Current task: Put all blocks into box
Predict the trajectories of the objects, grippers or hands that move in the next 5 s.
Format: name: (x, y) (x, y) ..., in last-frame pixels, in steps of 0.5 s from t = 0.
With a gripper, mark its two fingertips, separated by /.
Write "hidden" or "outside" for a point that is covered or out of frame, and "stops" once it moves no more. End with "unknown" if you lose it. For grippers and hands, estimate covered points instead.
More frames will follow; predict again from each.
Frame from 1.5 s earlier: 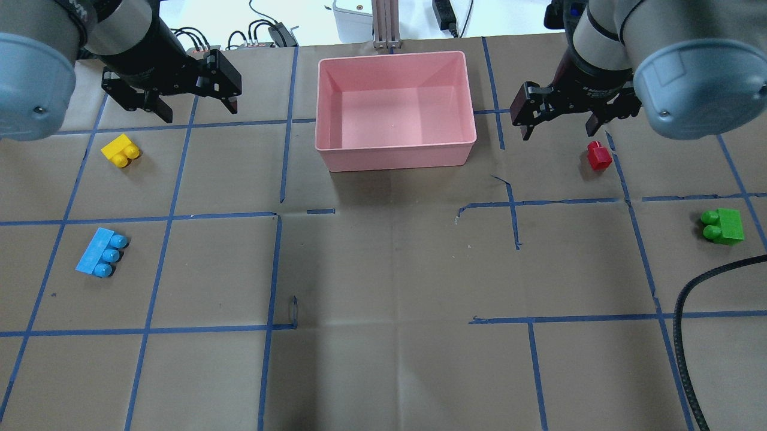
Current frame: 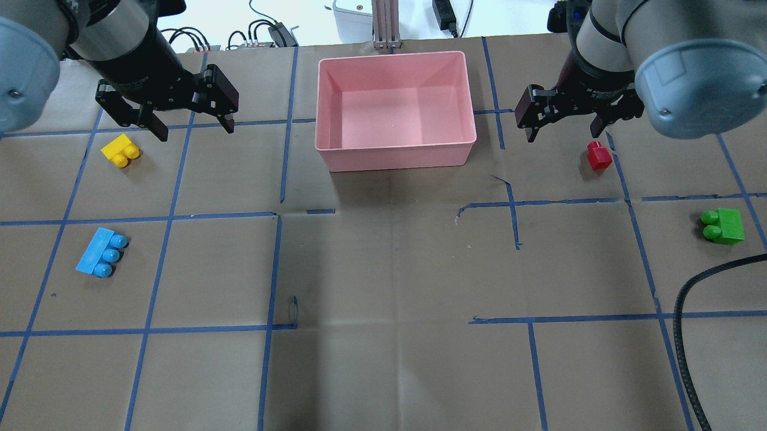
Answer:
blue block: (102, 253) (102, 253) (102, 253) (102, 253) (102, 253) (102, 253) (102, 253) (102, 253) (101, 253) (89, 248) (60, 196)
green block: (723, 226) (723, 226) (723, 226) (723, 226) (723, 226) (723, 226) (723, 226) (723, 226) (724, 226) (731, 221) (743, 170)
robot's left gripper: (170, 136)/(229, 129) (102, 145)/(157, 143) (2, 192)/(46, 199) outside/(33, 224) (37, 223)/(76, 230) (73, 226)/(108, 231) (87, 235)/(121, 242) (96, 242)/(127, 252) (101, 246)/(125, 254) (91, 243)/(112, 252) (51, 204)/(74, 212)
robot's right gripper: (533, 138)/(592, 134) (630, 132)/(692, 119) (739, 144)/outside (752, 188)/outside (723, 214)/outside (712, 226)/(758, 226) (708, 227)/(754, 227) (702, 225)/(746, 225) (704, 228)/(738, 228) (711, 225)/(740, 224) (736, 182)/outside

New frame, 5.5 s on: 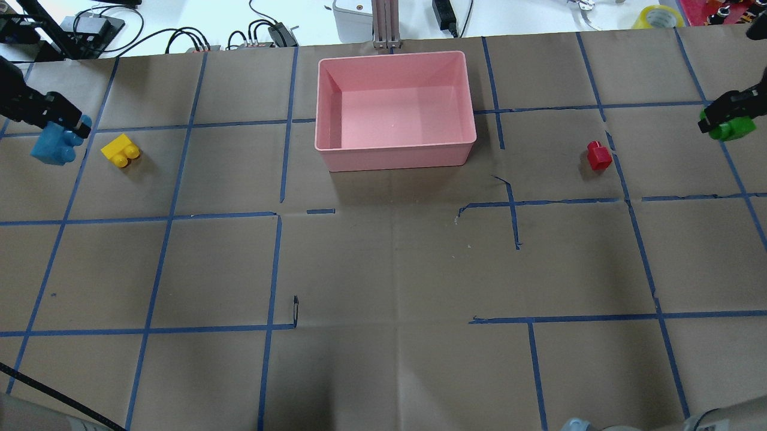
blue block: (61, 139) (162, 71) (283, 44) (347, 72) (359, 93) (361, 105) stops
green block: (727, 122) (652, 103) (601, 97) (534, 94) (457, 91) (420, 87) (410, 117) stops
robot's left gripper: (62, 133)/(89, 136) (150, 62)/(179, 56) (279, 41)/(307, 32) (338, 77)/(364, 69) (335, 82)/(372, 72) (250, 51)/(293, 40) (136, 55)/(180, 46) (59, 85)/(101, 81) (47, 97)/(73, 113) (74, 108)/(89, 131) (105, 130)/(120, 153)
robot's right gripper: (701, 129)/(732, 123) (626, 108)/(654, 100) (581, 99)/(608, 95) (511, 93)/(540, 93) (431, 92)/(458, 98) (404, 66)/(429, 77) (399, 60)/(436, 76) (439, 58)/(478, 68) (517, 79)/(559, 76) (561, 112)/(603, 105) (575, 148)/(613, 143)

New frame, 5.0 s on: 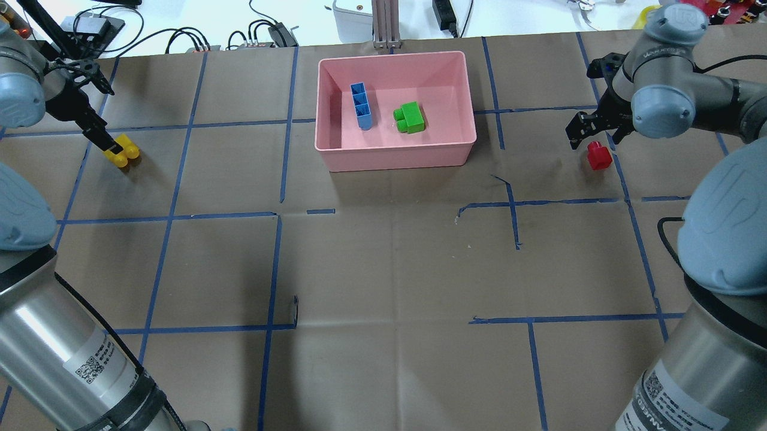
blue block: (361, 105) (361, 105) (361, 105) (361, 105) (361, 105) (361, 105) (361, 105) (345, 109) stops
red block: (598, 156) (598, 156) (599, 152) (589, 131) (543, 85) (442, 72) (398, 98) (388, 100) stops
yellow block: (120, 151) (121, 151) (121, 150) (108, 137) (70, 97) (75, 70) (146, 54) (234, 51) (301, 63) (333, 83) (357, 104)
robot's left gripper: (103, 128)/(118, 150) (116, 144)/(130, 167) (121, 151)/(132, 167) (110, 140)/(122, 155) (69, 99)/(85, 113) (69, 71)/(92, 78) (139, 59)/(166, 57) (224, 59)/(252, 51) (294, 70)/(320, 61) (333, 92)/(358, 82) (339, 91)/(368, 79)
robot's right gripper: (575, 146)/(613, 141) (576, 157)/(615, 153) (586, 160)/(605, 158) (594, 132)/(609, 130) (537, 84)/(552, 85) (426, 68)/(441, 74) (391, 63)/(406, 69) (387, 55)/(423, 72) (443, 61)/(482, 74) (517, 76)/(564, 75) (526, 145)/(578, 141)

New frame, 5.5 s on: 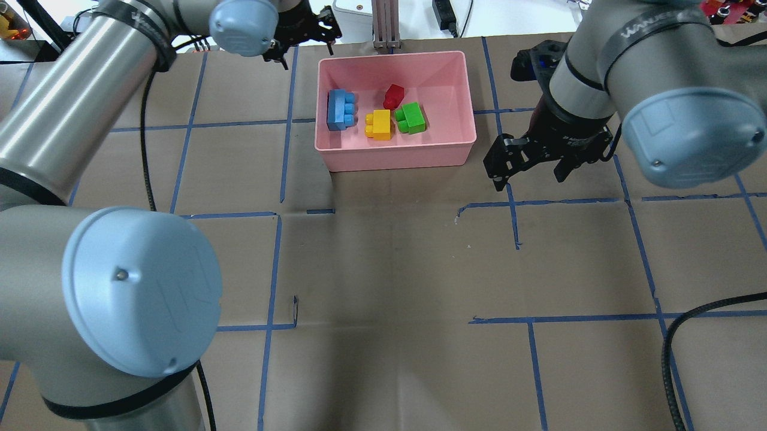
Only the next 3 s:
robot's left gripper: (286, 67)/(326, 54) (221, 79)/(267, 72) (196, 109)/(248, 109) (183, 117)/(240, 117) stops
robot's right gripper: (499, 186)/(554, 179) (488, 181)/(546, 173) (495, 170)/(556, 161) (494, 173)/(555, 164) (498, 179)/(559, 170) (501, 181)/(564, 172) (504, 188)/(568, 179)

